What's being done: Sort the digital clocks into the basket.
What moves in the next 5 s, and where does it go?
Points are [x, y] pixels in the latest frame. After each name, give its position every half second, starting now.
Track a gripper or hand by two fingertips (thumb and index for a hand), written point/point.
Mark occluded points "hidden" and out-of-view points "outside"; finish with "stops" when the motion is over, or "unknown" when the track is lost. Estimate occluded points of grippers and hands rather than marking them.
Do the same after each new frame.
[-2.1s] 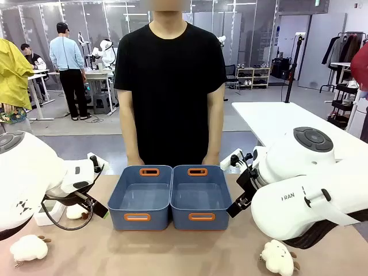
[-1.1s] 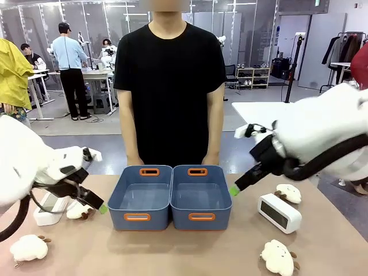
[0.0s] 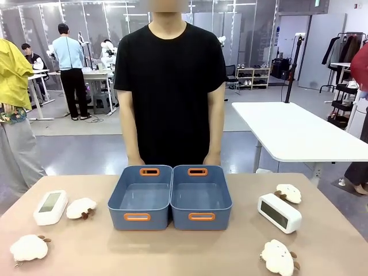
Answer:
white digital clock: [51, 208] [51, 208] [51, 208] [51, 208] [51, 208] [51, 208] [51, 208] [51, 208] [51, 208] [51, 208] [41, 199]
white plush keychain: [288, 194] [288, 194] [288, 194] [259, 177] [231, 160] [164, 170] [148, 194] stops
hand on the left: [144, 175]/[139, 184] [145, 175]/[140, 184] [149, 173]/[144, 182] [156, 173]/[151, 182] [162, 173]/[157, 182] [151, 173]/[146, 182] [139, 176]/[134, 186] [137, 181]/[133, 190] [141, 181]/[136, 190] [147, 178]/[142, 187] [151, 176]/[145, 185]
hand on the right: [205, 171]/[209, 181] [222, 160]/[224, 168] [273, 175]/[289, 180] [247, 165]/[262, 173] [221, 155]/[234, 165] [161, 166]/[166, 174] [148, 176]/[155, 182] [181, 147]/[183, 152] [218, 157]/[221, 163] [220, 167]/[223, 174] [223, 172]/[227, 180]
robot's left gripper: outside outside outside outside outside [23, 184]/[2, 183] [47, 190]/[24, 189] [57, 200]/[32, 200] [63, 209]/[37, 211] [62, 209]/[41, 211] [63, 207]/[42, 210]

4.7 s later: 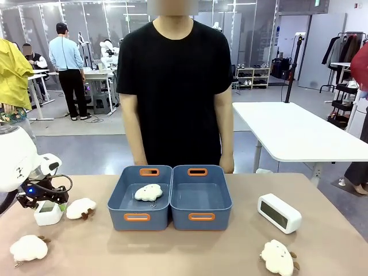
white digital clock: [51, 208] [35, 193] [21, 180] [12, 177] [1, 174] hidden hidden hidden hidden hidden [125, 155]
white plush keychain: [81, 209] [81, 209] [81, 209] [81, 209] [82, 207] [93, 190] [140, 172] [149, 201] stops
hand on the left: [149, 177]/[144, 186] [152, 175]/[146, 184] [148, 170]/[141, 178] [121, 184]/[109, 192] [100, 206]/[84, 216] [99, 185]/[94, 193] [150, 167]/[148, 173] [163, 198]/[159, 208] [152, 189]/[148, 199] [142, 181]/[137, 191] [131, 172]/[126, 182]
hand on the right: [221, 171]/[224, 178] [224, 173]/[228, 181] [227, 175]/[231, 184] [219, 175]/[223, 183] [209, 174]/[213, 182] [206, 174]/[210, 182] [216, 172]/[219, 181] [223, 171]/[227, 179] [218, 170]/[222, 178] [214, 169]/[217, 177] [209, 168]/[212, 177]
robot's left gripper: [57, 211]/[47, 212] [59, 198]/[38, 201] [31, 181]/[13, 186] [30, 182]/[13, 187] outside outside outside outside outside [40, 155]/[26, 163] [134, 155]/[116, 160]

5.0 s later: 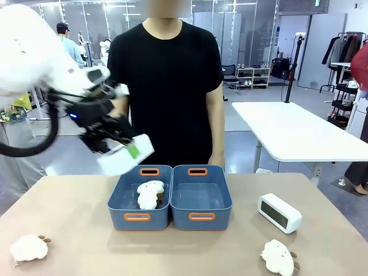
white digital clock: [125, 155] [170, 170] [188, 183] [198, 194] [202, 199] stops
hand on the left: [131, 172]/[126, 182] [142, 173]/[136, 183] [150, 172]/[145, 181] [158, 170]/[152, 180] [158, 171]/[152, 180] [152, 172]/[147, 181] [147, 174]/[142, 183] [143, 175]/[138, 184] [142, 172]/[137, 181] [141, 166]/[136, 175] [141, 164]/[135, 170]
hand on the right: [209, 168]/[212, 177] [210, 167]/[214, 176] [217, 169]/[221, 178] [225, 172]/[229, 181] [225, 172]/[229, 181] [219, 170]/[224, 179] [213, 168]/[218, 177] [219, 160]/[222, 169] [235, 172]/[240, 181] [252, 215]/[266, 228] [253, 240]/[271, 251]
robot's left gripper: [134, 155]/[116, 160] [188, 173]/[167, 175] [203, 182]/[182, 184] [213, 190]/[189, 191] [215, 187]/[190, 188] [207, 185]/[182, 185] [177, 173]/[154, 174] [128, 149]/[111, 159] [52, 146]/[50, 162] outside outside

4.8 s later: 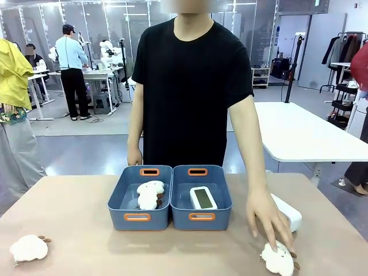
white plush keychain: [279, 258] [267, 254] [254, 232] [202, 204] [150, 176] [140, 195] [129, 193] [125, 193] stops
hand on the left: [141, 163]/[136, 170] [139, 164]/[134, 171] [137, 167]/[132, 175] [134, 170]/[129, 178] [131, 174]/[125, 182] [135, 171]/[128, 179] [147, 173]/[141, 182] [147, 176]/[142, 186] [139, 180]/[134, 190] [136, 176]/[130, 183] [105, 177]/[97, 180]
hand on the right: [255, 236]/[275, 251] [251, 244]/[265, 251] [243, 227]/[252, 232] [197, 195]/[201, 204] [151, 164]/[149, 177] [135, 186]/[131, 194] [185, 157]/[184, 162] [227, 168]/[230, 171] [228, 165]/[231, 169] [231, 170]/[234, 176] [227, 174]/[230, 182]
robot's right gripper: outside outside outside [358, 197]/[359, 188] outside outside [335, 170]/[320, 173] [302, 194]/[287, 202] [291, 202]/[276, 210] [288, 214]/[273, 221] [285, 217]/[275, 221]

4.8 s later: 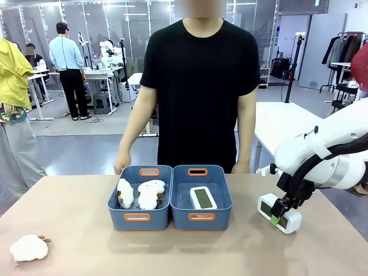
white digital clock: [279, 213] [279, 196] [260, 173] [223, 152] [217, 170] [212, 187] [212, 191] stops
white plush keychain: [29, 248] [29, 248] [32, 248] [47, 243] [93, 220] [140, 197] [151, 194] stops
hand on the left: [127, 171]/[119, 174] [73, 187]/[64, 189] [46, 211]/[32, 216] [65, 234]/[44, 247] [107, 210]/[94, 223] [149, 187]/[144, 200] [158, 171]/[153, 184] [160, 158]/[151, 170] [150, 164]/[142, 174] [137, 174]/[131, 183] [139, 175]/[133, 184]
hand on the right: [232, 174]/[236, 182] [218, 173]/[222, 182] [205, 171]/[209, 179] [200, 166]/[204, 175] [210, 166]/[214, 175] [221, 167]/[225, 175] [227, 167]/[230, 175] [232, 168]/[235, 175] [223, 167]/[226, 175] [210, 166]/[214, 175] [212, 168]/[217, 177]
robot's right gripper: [280, 220]/[276, 222] [284, 216]/[281, 217] [277, 168]/[271, 165] [220, 160]/[212, 158] [213, 178]/[204, 177] [221, 175]/[205, 172] [229, 172]/[213, 168] [234, 171]/[218, 167] [248, 172]/[239, 161] [297, 179]/[303, 158] [343, 202]/[356, 178]

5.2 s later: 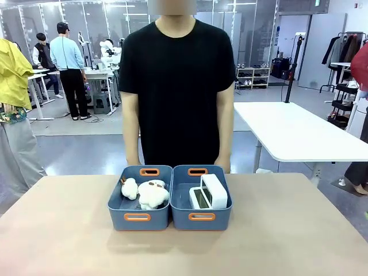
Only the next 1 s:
hand on the left: [141, 174]/[136, 183] [167, 172]/[161, 182] [160, 172]/[154, 182]
hand on the right: [215, 169]/[219, 178] [226, 172]/[231, 181] [224, 172]/[229, 181]
robot's right gripper: [367, 215]/outside outside outside

